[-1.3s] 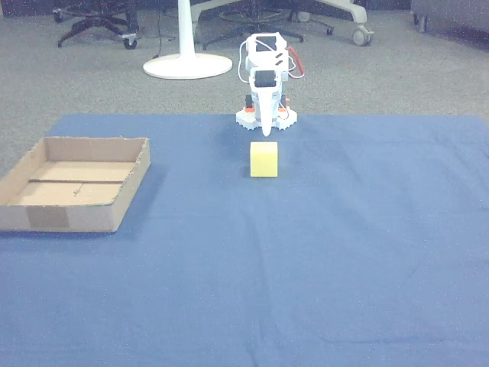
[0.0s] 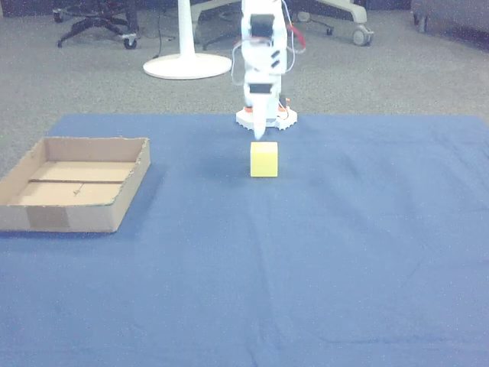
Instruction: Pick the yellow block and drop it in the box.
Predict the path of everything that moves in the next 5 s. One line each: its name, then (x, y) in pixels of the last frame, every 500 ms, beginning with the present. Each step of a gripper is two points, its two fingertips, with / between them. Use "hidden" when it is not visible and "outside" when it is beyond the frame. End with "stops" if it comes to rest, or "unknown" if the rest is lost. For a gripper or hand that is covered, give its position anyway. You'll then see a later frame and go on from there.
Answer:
yellow block: (264, 159) (220, 123) (177, 87) (133, 50) (111, 119) (94, 174) stops
white robot gripper: (258, 139)/(258, 136) (208, 108)/(218, 112) (159, 77)/(178, 88) (109, 46)/(138, 64) (95, 98)/(129, 116) (113, 115)/(144, 131) (237, 43)/(240, 45) (265, 134)/(265, 132) stops

